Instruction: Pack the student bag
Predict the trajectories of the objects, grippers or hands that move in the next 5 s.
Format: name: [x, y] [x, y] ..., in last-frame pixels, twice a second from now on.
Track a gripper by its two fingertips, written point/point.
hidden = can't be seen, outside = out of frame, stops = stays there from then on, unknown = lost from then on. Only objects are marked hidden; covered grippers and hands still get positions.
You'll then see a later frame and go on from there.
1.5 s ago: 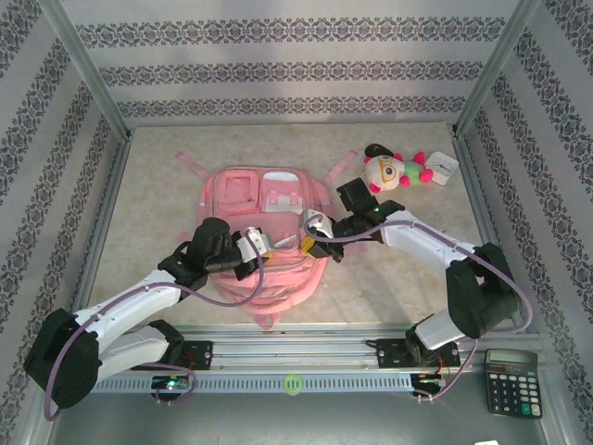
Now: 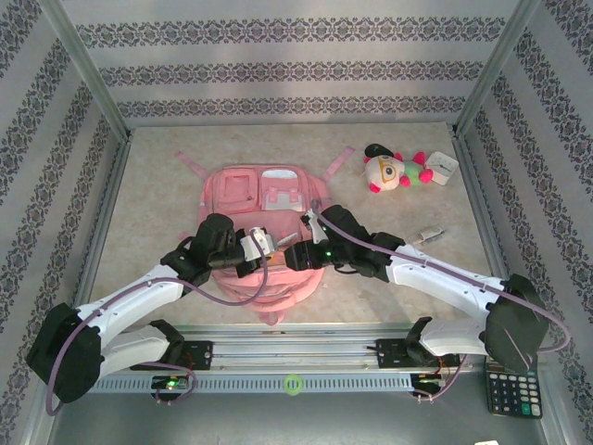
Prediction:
pink backpack: [264, 236] [271, 234] [278, 232] [283, 232] [286, 232] [290, 234] [294, 234] [296, 234] [291, 231] [295, 225] [304, 225]
robot's left gripper: [273, 249]/[273, 250] [274, 250]/[274, 251] [294, 241]/[295, 243] [274, 203]/[291, 212] [234, 219]/[250, 218] [256, 241]/[257, 241] [261, 235]/[261, 235] [259, 232]/[260, 232] [265, 234]/[265, 233] [268, 234]/[269, 233] [274, 223]/[275, 222]
robot's right gripper: [286, 257]/[302, 253] [290, 259]/[297, 255] [310, 250]/[311, 250] [318, 250]/[318, 250] [320, 260]/[320, 260] [304, 262]/[305, 262] [272, 270]/[273, 270] [267, 269]/[268, 269] [286, 256]/[286, 256] [289, 256]/[290, 256] [277, 266]/[278, 266]

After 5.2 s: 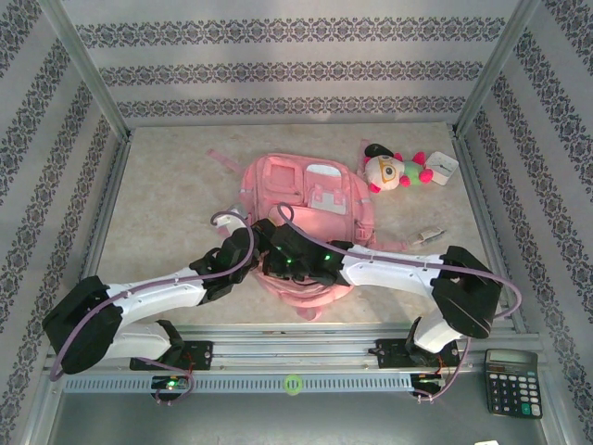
pink backpack: [306, 227] [289, 234] [275, 239] stops
small clear and white stationery item: [429, 236] [429, 236] [429, 236] [429, 236] [429, 236] [428, 234] [428, 235] [426, 235] [425, 235] [423, 235] [405, 248]
robot's left gripper: [271, 222]/[271, 221] [251, 234]/[251, 234] [228, 237]/[234, 234] [224, 219]/[243, 222] [231, 221]/[250, 228] [238, 221]/[256, 229] [261, 239]/[267, 268] [265, 232]/[272, 261] [265, 230]/[272, 259] [264, 229]/[272, 258] [268, 235]/[273, 265]
robot's right gripper: [265, 267]/[265, 267] [288, 246]/[302, 252] [317, 246]/[329, 254] [396, 213]/[413, 227] [411, 233]/[432, 249] [418, 231]/[430, 241] [422, 234]/[433, 241] [411, 232]/[429, 242] [410, 234]/[428, 240] [414, 235]/[426, 238] [394, 243]/[406, 247]

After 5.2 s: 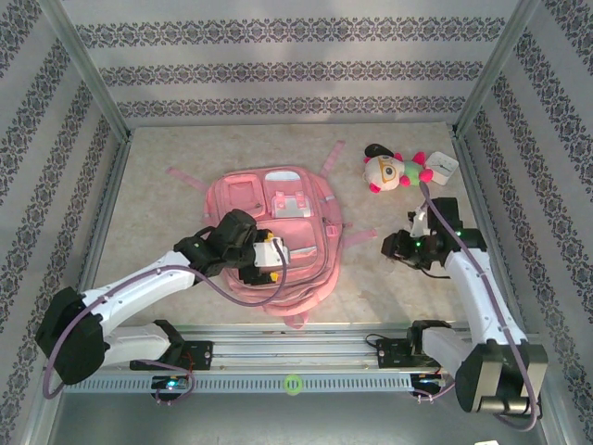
small clear and white stationery item: [394, 256] [385, 256] [354, 249] [324, 242] [305, 236] [307, 235] [312, 235] [312, 235] [308, 235] hidden hidden
robot's left gripper: [274, 244]/[276, 273] [280, 247]/[282, 265] [284, 238]/[284, 238] [286, 231]/[286, 231] [286, 230]/[286, 230] [286, 229]/[286, 229] [286, 229]/[286, 229] [287, 229]/[287, 229] [286, 228]/[289, 231] [256, 211]/[271, 235] [249, 239]/[246, 272]
robot's right gripper: [384, 250]/[395, 255] [374, 254]/[383, 259] [353, 250]/[361, 256] [312, 239]/[318, 247] [299, 232]/[307, 245] [297, 232]/[307, 249] [320, 235]/[329, 246] [323, 232]/[329, 238] [304, 230]/[310, 236] [323, 240]/[336, 243] [305, 243]/[313, 245]

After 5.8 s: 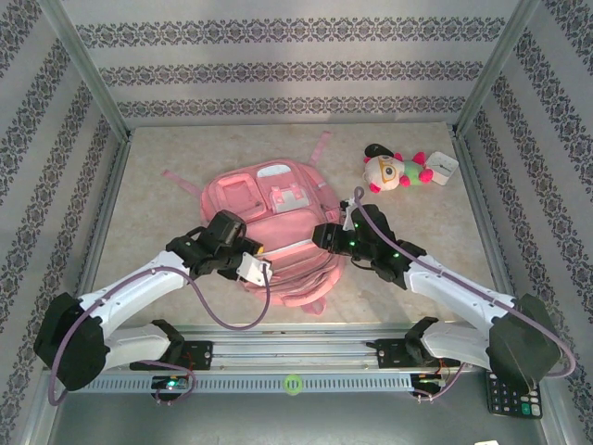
pink backpack: [275, 232] [275, 232] [275, 233] [275, 233] [275, 233] [273, 234] [271, 235] [271, 236] [271, 237] [271, 238] [288, 223]
robot's left gripper: [261, 253]/[254, 269] [268, 260]/[268, 260] [269, 259]/[269, 259] [270, 259]/[270, 259] [271, 257]/[271, 257] [262, 255]/[262, 256] [276, 246]/[280, 271] [297, 252]/[298, 256] [281, 259]/[281, 261] [279, 258]/[279, 260] [280, 218]/[282, 238]
robot's right gripper: [313, 233]/[321, 235] [301, 271]/[309, 262] [287, 277]/[296, 264] [280, 276]/[285, 268] [286, 262]/[286, 261] [317, 250]/[318, 250] [311, 261]/[311, 261] [313, 258]/[313, 258] [328, 245]/[328, 245] [323, 236]/[324, 236] [350, 209]/[359, 211]

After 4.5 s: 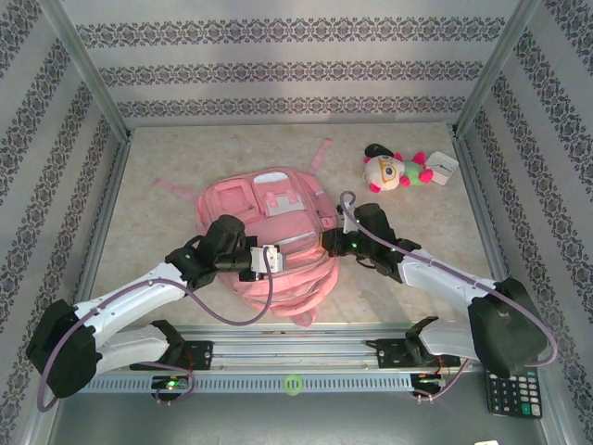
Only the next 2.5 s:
pink backpack: [271, 238] [288, 223] [297, 213] stops
robot's left gripper: [279, 258]/[279, 260] [279, 217]/[282, 238] [188, 177]/[225, 192] [180, 226]/[212, 230] [168, 206]/[201, 204] [172, 206]/[204, 205]
robot's right gripper: [324, 236]/[324, 236] [351, 208]/[361, 210] [395, 179]/[430, 180] [383, 218]/[414, 217] [381, 202]/[412, 201] [382, 202]/[413, 201]

